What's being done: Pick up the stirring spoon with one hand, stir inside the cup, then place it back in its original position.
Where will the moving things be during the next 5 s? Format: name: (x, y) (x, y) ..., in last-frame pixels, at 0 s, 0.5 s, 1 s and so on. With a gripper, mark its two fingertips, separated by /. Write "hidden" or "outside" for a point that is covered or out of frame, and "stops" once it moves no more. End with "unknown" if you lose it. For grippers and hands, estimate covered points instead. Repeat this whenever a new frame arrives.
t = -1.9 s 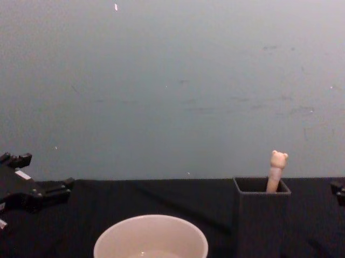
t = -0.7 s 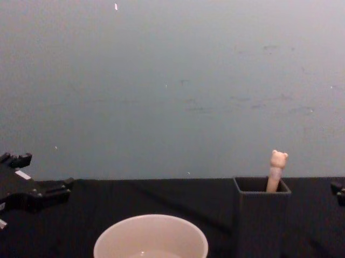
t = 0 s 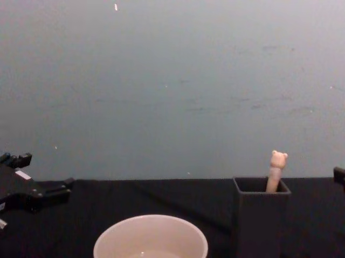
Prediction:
spoon with bear-topped handle: (269, 206) (269, 206) (269, 206) (269, 206) (269, 206) (269, 206) (269, 206) (270, 206) (271, 205) (271, 203) (277, 160)
robot's right gripper: (339, 174)/outside (299, 181)/(331, 165) (269, 176)/(299, 163) (259, 174)/(289, 163) (259, 165)/(290, 155) (259, 165)/(290, 155) (262, 164)/(287, 156) (270, 162)/(281, 158) (273, 161)/(280, 159) (273, 158)/(279, 157) (283, 121)/(290, 121)

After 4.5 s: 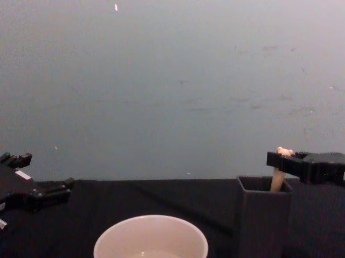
spoon with bear-topped handle: (271, 203) (277, 160) (282, 118) (257, 109) (221, 136) (201, 182) (178, 209) (153, 223) (141, 212) (154, 215) (173, 223)
robot's right gripper: (273, 158)/(279, 157) (283, 121)/(290, 121) (301, 63)/(307, 64) (275, 47)/(281, 49) (223, 82)/(230, 83) (198, 130)/(205, 128) (181, 157)/(188, 153) (146, 173)/(155, 167) (129, 164)/(137, 159) (159, 151)/(166, 147) (192, 158)/(199, 154)

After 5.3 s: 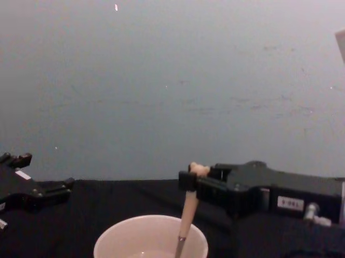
spoon with bear-topped handle: (184, 228) (160, 222) (145, 213) (170, 200) (185, 211) (159, 220) (152, 221) (174, 210) (182, 217) (161, 235) (144, 223)
robot's right gripper: (185, 177)/(192, 172) (145, 183)/(153, 177) (138, 162)/(146, 159) (166, 150)/(174, 147) (184, 164)/(191, 160) (149, 181)/(157, 176) (138, 167)/(146, 163) (170, 150)/(178, 148) (180, 171)/(188, 168) (156, 185)/(164, 180) (131, 179)/(140, 174)

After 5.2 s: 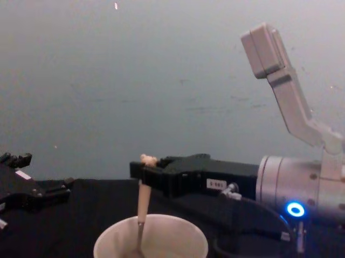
spoon with bear-topped handle: (142, 216) (171, 204) (181, 216) (171, 214) (178, 192) (189, 167) (225, 121) (264, 108) (280, 129) (273, 164) (267, 192)
robot's right gripper: (135, 169)/(144, 166) (166, 154)/(174, 151) (180, 166)/(188, 163) (165, 158)/(173, 156) (168, 157)/(176, 154) (193, 114)/(201, 114) (234, 60)/(241, 64) (283, 52)/(289, 55) (292, 80)/(298, 82) (279, 117)/(286, 118) (271, 142)/(278, 143)

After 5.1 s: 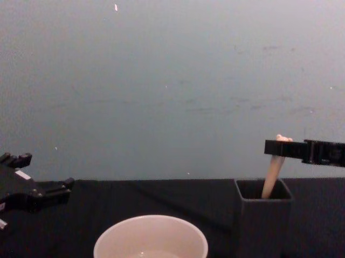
spoon with bear-topped handle: (266, 196) (263, 205) (263, 207) stops
robot's right gripper: (270, 148)/(277, 148) (266, 162)/(273, 162) (266, 165)/(272, 165) (266, 164)/(273, 164) (263, 164)/(273, 164) (255, 165)/(279, 163) (253, 165)/(283, 163) (257, 144)/(290, 142) (291, 102)/(335, 98) (303, 183)/outside (307, 199)/outside

